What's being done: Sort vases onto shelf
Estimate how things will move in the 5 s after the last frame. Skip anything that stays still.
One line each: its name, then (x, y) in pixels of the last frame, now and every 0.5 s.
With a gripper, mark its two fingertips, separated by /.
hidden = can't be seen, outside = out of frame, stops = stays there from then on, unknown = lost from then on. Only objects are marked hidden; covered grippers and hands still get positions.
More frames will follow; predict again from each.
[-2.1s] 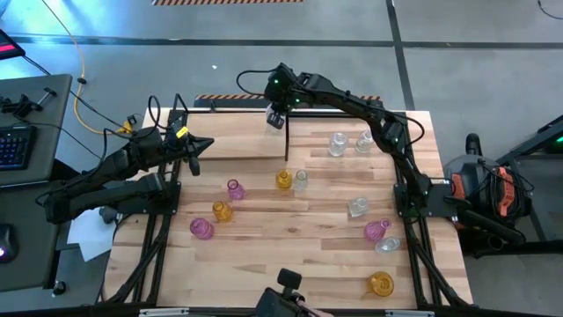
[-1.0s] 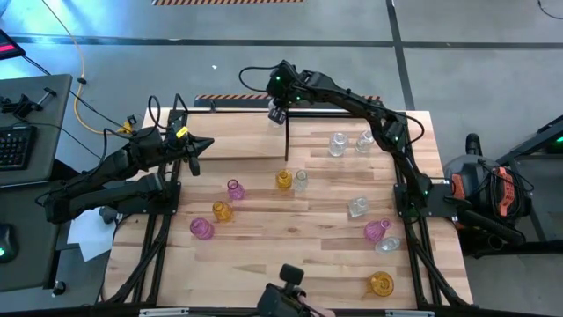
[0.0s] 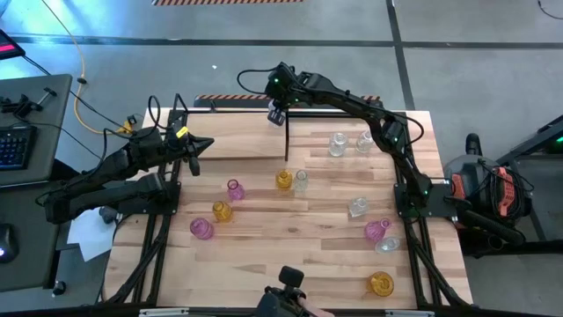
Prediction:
robot's left gripper: (214, 140)/(214, 140) (214, 140)/(214, 140) (214, 140)/(214, 140) (213, 142)/(213, 142) (212, 143)/(212, 143) (212, 143)/(212, 143) (212, 142)/(212, 142) (212, 140)/(212, 140) (235, 144)/(235, 144) (235, 129)/(235, 129) (216, 135)/(216, 135)
robot's right gripper: (275, 103)/(275, 103) (275, 102)/(275, 102) (277, 95)/(277, 95) (317, 113)/(317, 113) (356, 130)/(356, 130) (368, 171)/(368, 171) (371, 199)/(371, 199) (385, 200)/(385, 200) (378, 167)/(378, 167) (383, 146)/(383, 146) (385, 145)/(385, 145)

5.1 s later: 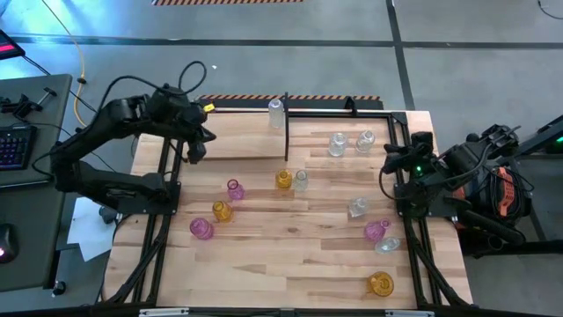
small pink glass vase: (235, 189) (235, 189) (235, 189) (235, 189) (235, 189) (235, 189) (235, 189) (235, 189) (238, 182) (249, 157) (262, 140)
robot's left gripper: (215, 137)/(215, 137) (226, 146)/(226, 146) (227, 160)/(228, 169) (233, 174)/(233, 183) (233, 175)/(234, 183) (235, 175)/(235, 183) (234, 175)/(234, 183) (233, 177)/(233, 185) (234, 177)/(234, 178) (244, 154)/(244, 155) (255, 135)/(255, 135)
robot's right gripper: (385, 145)/(385, 145) (380, 155)/(380, 155) stops

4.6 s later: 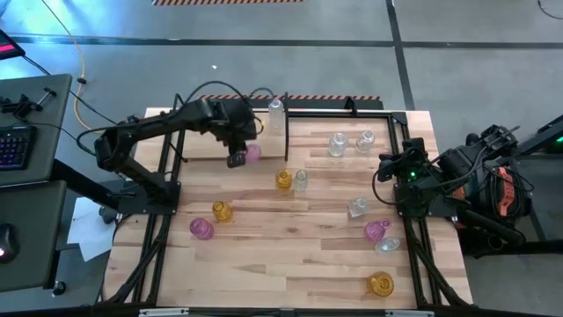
small pink glass vase: (252, 151) (265, 137) (269, 139) (267, 137) (250, 130) (240, 116) (238, 116) (243, 119) (244, 121) (240, 122) (237, 123)
robot's left gripper: (245, 147)/(245, 148) (259, 135)/(259, 136) (263, 136)/(263, 137) (263, 135)/(263, 136) (247, 124)/(247, 125) (237, 112)/(237, 113) (230, 108)/(230, 108) (241, 115)/(241, 116) (242, 114)/(243, 115) (241, 115)/(242, 116) (235, 117)/(236, 117)

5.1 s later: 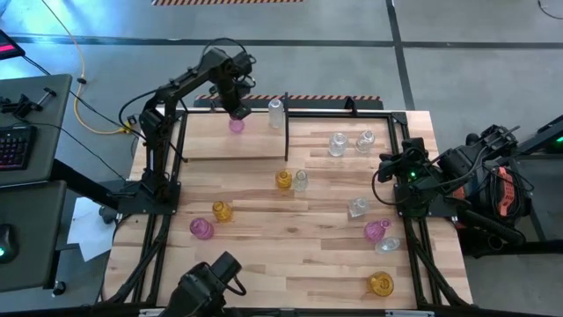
robot's left gripper: (233, 116)/(234, 117) (236, 118)/(237, 118) (236, 117)/(237, 118) (236, 116)/(239, 119) (235, 115)/(239, 119) (238, 106)/(242, 110) (238, 99)/(241, 104) (229, 110)/(231, 113) (224, 129)/(226, 131) (228, 130)/(229, 130) (235, 130)/(235, 130)

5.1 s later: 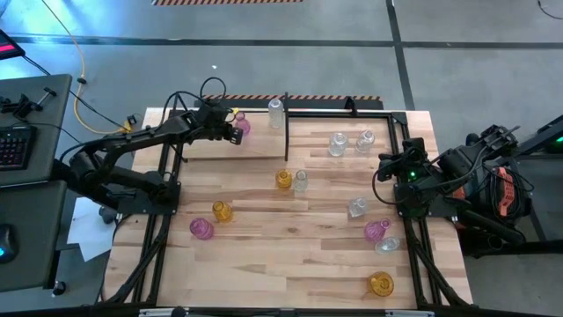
small pink glass vase: (242, 124) (243, 124) (245, 123) (246, 123) (248, 122) (250, 122) (251, 121) (253, 120) stops
robot's left gripper: (236, 129)/(236, 129) (239, 127)/(239, 127) (241, 123)/(241, 123) (235, 124)/(235, 124) (237, 117)/(237, 117) (244, 119)/(244, 119) (248, 118)/(248, 118) (249, 115)/(249, 115) (251, 114)/(251, 114) (252, 112)/(252, 112) (242, 96)/(242, 96)

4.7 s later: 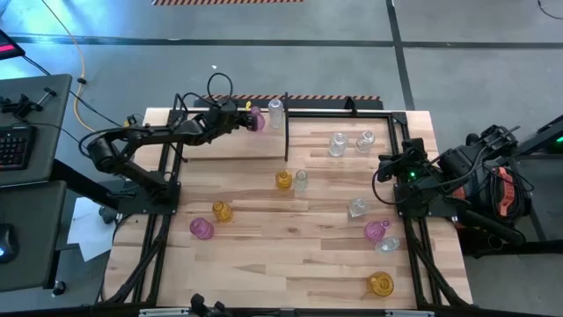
robot's left gripper: (251, 111)/(251, 111) (232, 91)/(232, 91) (216, 98)/(216, 98) (218, 120)/(218, 120) (214, 123)/(214, 123) (191, 130)/(191, 130) (191, 134)/(191, 134) stops
robot's right gripper: (379, 156)/(379, 156) (371, 160)/(371, 160) (323, 155)/(323, 155) (281, 163)/(281, 163) (276, 175)/(276, 175) (275, 177)/(276, 174) (275, 182)/(277, 173) (281, 178)/(283, 169) (279, 184)/(282, 175) (281, 184)/(284, 175) (284, 183)/(286, 176)

